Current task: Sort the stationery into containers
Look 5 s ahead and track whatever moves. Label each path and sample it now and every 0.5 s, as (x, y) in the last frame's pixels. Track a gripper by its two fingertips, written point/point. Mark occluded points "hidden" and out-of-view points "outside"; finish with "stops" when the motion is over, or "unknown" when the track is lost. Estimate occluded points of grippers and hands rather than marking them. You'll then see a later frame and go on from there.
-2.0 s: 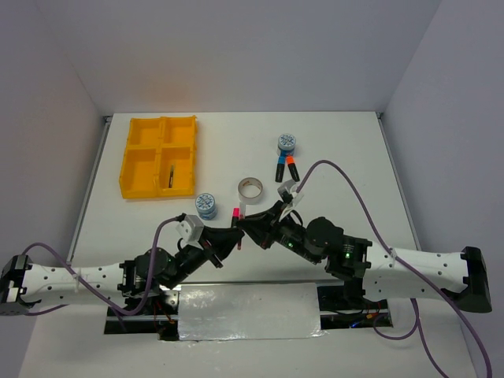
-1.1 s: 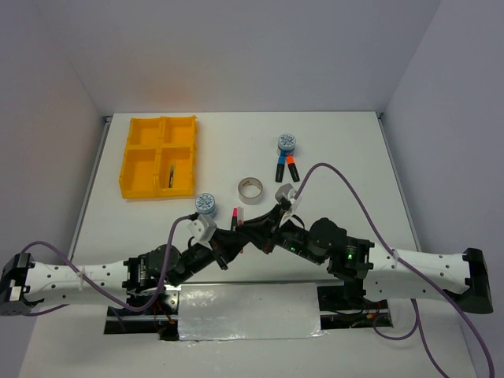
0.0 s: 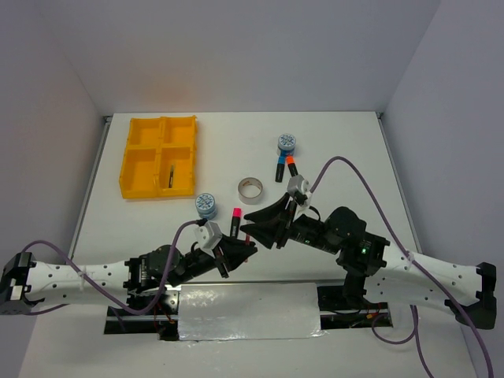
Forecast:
red pen: (247, 241) (247, 241) (247, 234) (246, 221) (247, 230) (224, 200) hidden hidden hidden (185, 175) (185, 175)
robot's left gripper: (255, 245)/(257, 248) (255, 245)/(257, 248) (251, 239)/(252, 241) (246, 227)/(248, 229) (250, 239)/(252, 241) (219, 194)/(222, 195) (177, 151)/(179, 151) (177, 168)/(179, 168) (175, 173)/(181, 172) (168, 172)/(184, 167) (183, 154)/(208, 150)
robot's right gripper: (241, 225)/(245, 215) (241, 223)/(242, 221) (242, 221)/(243, 219) (243, 208)/(243, 206) (248, 217)/(253, 209) (292, 200)/(301, 184) (292, 216)/(302, 201) (287, 221)/(297, 207) (283, 223)/(293, 209) (279, 224)/(289, 210) (277, 214)/(292, 208)

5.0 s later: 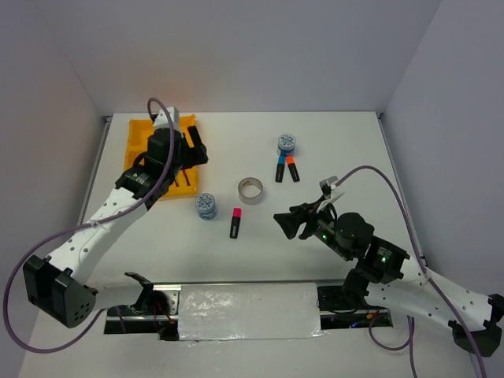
tape roll: (250, 190) (250, 190) (250, 190) (241, 167) (169, 120) (148, 129) (149, 137) stops
robot's left gripper: (179, 153)/(203, 148) (221, 184)/(242, 187) (232, 183)/(245, 184) (231, 168)/(233, 168) (131, 121)/(133, 120) (134, 131)/(138, 129) (127, 132)/(144, 124) (190, 98)/(217, 95) (271, 140)/(291, 150) (276, 133)/(296, 143) (278, 140)/(293, 147)
robot's right gripper: (275, 214)/(290, 207) (292, 216)/(305, 212) (284, 224)/(298, 218) (285, 224)/(299, 217) (278, 226)/(292, 219) (271, 226)/(285, 218) (265, 227)/(279, 218) (280, 210)/(302, 208) (302, 210)/(322, 211) (295, 216)/(316, 215) (295, 216)/(316, 213)

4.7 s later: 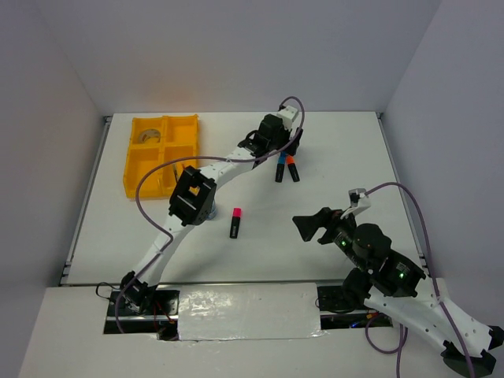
blue jar with patterned lid: (287, 144) (277, 144) hidden hidden (182, 113) (182, 120) (182, 125) stops
robot's left gripper: (279, 134)/(298, 144) (278, 139)/(293, 146) (240, 112)/(258, 116) (178, 92)/(197, 92) (172, 109)/(190, 108) (171, 115)/(188, 114) (171, 120)/(188, 119) (167, 107)/(189, 105) (192, 133)/(221, 129) (191, 198)/(218, 197) (191, 198)/(216, 196)
robot's right gripper: (294, 216)/(315, 215) (296, 216)/(317, 212) (293, 219)/(312, 215) (283, 221)/(302, 216) (276, 223)/(296, 217) (272, 223)/(292, 217) (269, 224)/(288, 218) (269, 224)/(287, 218) (277, 223)/(297, 218) (284, 229)/(306, 223) (280, 231)/(302, 224)

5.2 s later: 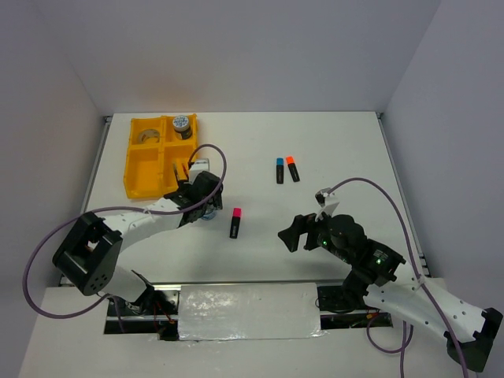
blue jar with patterned lid: (206, 206) (206, 206) (184, 135) (181, 126) (184, 129) (184, 128) (182, 128) (182, 127) (181, 130) stops
robot's left gripper: (193, 201)/(215, 200) (195, 201)/(215, 200) (171, 133)/(191, 127) (166, 122)/(185, 118) (172, 126)/(190, 123) (172, 126)/(190, 124) (170, 123)/(188, 122) (169, 122)/(188, 121) (168, 126)/(187, 125) (170, 127)/(188, 126) (168, 132)/(191, 132)
robot's right gripper: (279, 233)/(300, 226) (279, 233)/(300, 226) (275, 231)/(296, 223) (268, 232)/(289, 223) (264, 232)/(283, 223) (263, 233)/(283, 223) (262, 233)/(281, 223) stops

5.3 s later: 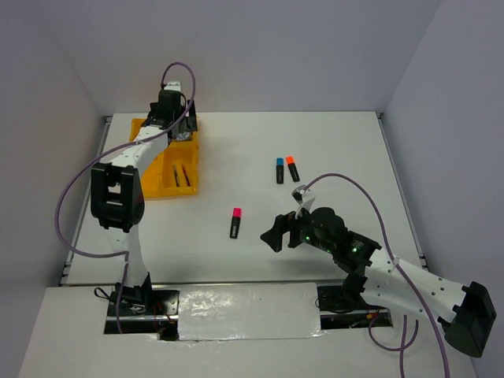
pink highlighter: (235, 223) (235, 223) (227, 216) (204, 199) (180, 182) (159, 168) (148, 166) (150, 177) hidden (150, 177) (150, 177)
robot's left gripper: (167, 126)/(191, 124) (219, 187)/(244, 191) (221, 215)/(244, 219) (230, 218)/(239, 220) (212, 197)/(219, 196) (149, 159)/(155, 155) (134, 165)/(148, 155) (135, 171)/(156, 156) (164, 206)/(189, 199) (172, 210)/(196, 209) (173, 212)/(197, 211)
robot's right gripper: (261, 235)/(280, 225) (285, 216)/(308, 214) (286, 222)/(308, 219) (283, 225)/(305, 221) (281, 227)/(303, 222) (273, 231)/(293, 224) (269, 235)/(288, 226) (266, 227)/(288, 220) (280, 180)/(304, 181) (289, 173)/(306, 173) (296, 172)/(302, 171)

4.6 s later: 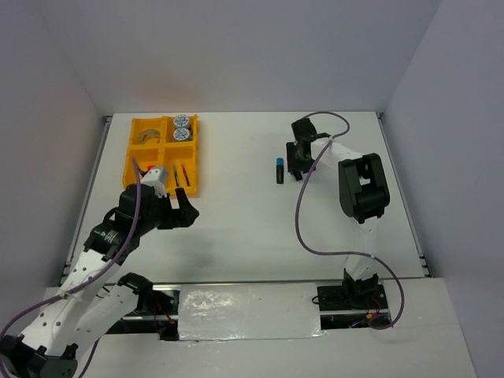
orange highlighter: (295, 169) (298, 170) (280, 187) (251, 200) (225, 190) (163, 155) (135, 162) (142, 179) (142, 179) (142, 179) hidden
blue highlighter: (280, 171) (280, 171) (280, 171) hidden (280, 171) (280, 171) (280, 171) (280, 171) (280, 171) (281, 171) (270, 191)
robot's left gripper: (173, 213)/(197, 212) (174, 213)/(198, 212) (203, 199)/(221, 196) (231, 190)/(245, 186) (241, 186)/(243, 185) (153, 145)/(157, 143) (125, 153)/(132, 151) (117, 160)/(141, 150) (142, 195)/(167, 191) (154, 200)/(177, 198) (180, 195)/(197, 191)
robot's right gripper: (292, 172)/(304, 171) (297, 174)/(304, 174) (288, 193)/(295, 192) (247, 206)/(254, 204) (236, 207)/(247, 202) (260, 205)/(281, 198) (263, 216)/(282, 206) (262, 201)/(285, 195) (268, 178)/(290, 178) (278, 172)/(287, 172) (273, 192)/(279, 191)

